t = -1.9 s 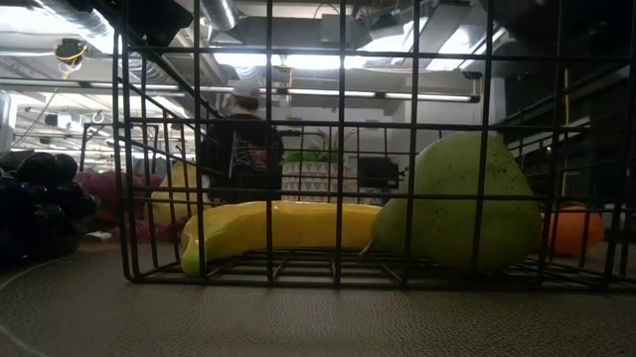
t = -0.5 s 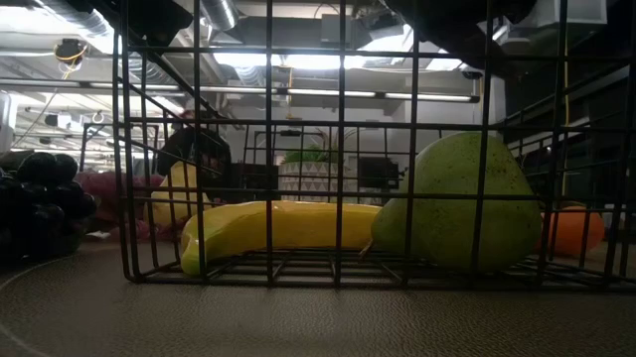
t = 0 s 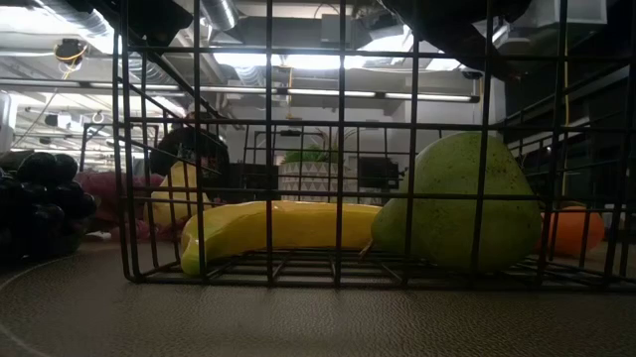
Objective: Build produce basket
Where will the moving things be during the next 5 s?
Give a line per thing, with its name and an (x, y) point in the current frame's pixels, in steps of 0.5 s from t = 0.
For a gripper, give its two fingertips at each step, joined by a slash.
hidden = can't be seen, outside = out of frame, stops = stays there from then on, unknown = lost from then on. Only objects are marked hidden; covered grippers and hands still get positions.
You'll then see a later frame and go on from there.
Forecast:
purple eggplant: (447, 31) (447, 31) (447, 31) (356, 182) hidden hidden hidden hidden hidden hidden hidden
robot's left gripper: (178, 14)/outside (178, 14)/outside (178, 14)/outside (178, 14)/outside (178, 14)/outside (178, 14)/outside outside outside stops
robot's right gripper: (379, 24)/(384, 33) (380, 24)/(384, 32) (380, 22)/(384, 32) (377, 8)/(379, 27) outside outside outside outside (498, 40)/(503, 57) (529, 151)/(531, 156) (507, 175)/(507, 180)

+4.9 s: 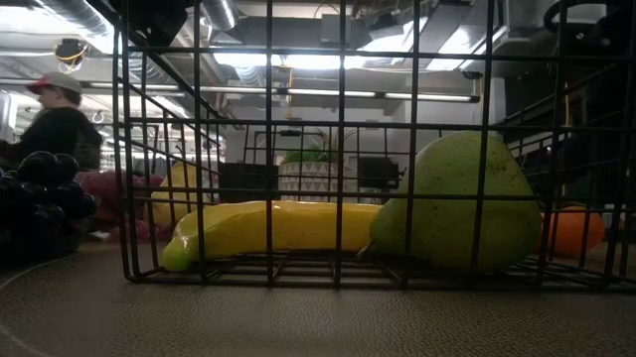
cluster of oranges: (560, 230) (560, 230) (560, 230) (560, 230) (518, 120) (447, 3) hidden hidden (380, 8) (304, 176) (305, 176)
robot's right gripper: (510, 172)/(510, 176) (486, 176)/(488, 182) (482, 198)/(485, 202) (481, 199)/(481, 199) (480, 122)/(480, 122) outside outside outside outside outside outside

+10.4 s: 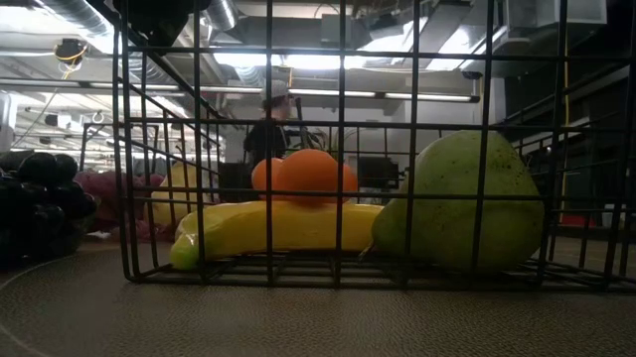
cluster of oranges: (305, 176) (305, 176) (305, 176) (302, 176) (277, 183) (247, 193) stops
red bell pepper: hidden hidden hidden hidden hidden hidden (444, 13) (438, 16) (431, 19) (433, 22) (435, 25)
green pear: (465, 204) (465, 204) (465, 204) (459, 205) (451, 205) stops
robot's right gripper: outside outside outside outside outside outside outside (404, 4)/(404, 4) outside outside outside

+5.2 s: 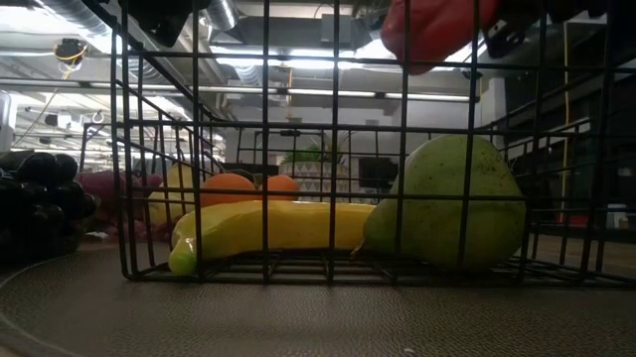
cluster of oranges: (247, 195) (250, 198) (258, 205) stops
yellow banana: (273, 230) (269, 231) (254, 233) (248, 234) stops
robot's left gripper: outside outside outside outside (219, 14)/outside (202, 35)/(209, 28) (176, 113)/(185, 105) (176, 135)/(184, 129) (173, 144)/(181, 138) stops
robot's right gripper: outside outside outside/(398, 0) outside/(398, 3) outside/(398, 3) outside/(400, 18) stops

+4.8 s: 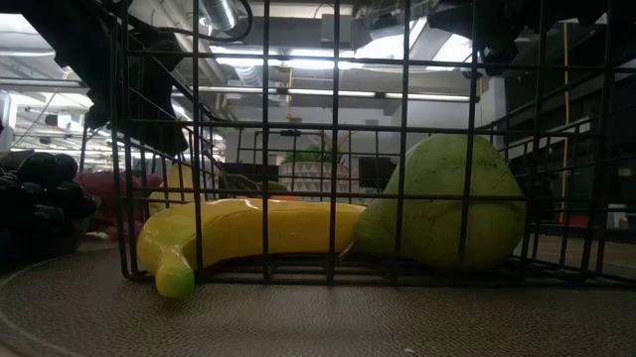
yellow pear: (180, 197) (181, 197) (191, 182) (218, 126) (254, 49) (277, 2) (274, 3) (323, 122) (347, 154) (362, 157) (373, 159)
robot's left gripper: (174, 143)/(180, 139) (177, 141)/(177, 141) (184, 130)/(184, 130) (218, 52)/(218, 52) outside outside outside outside outside outside (221, 0)/outside

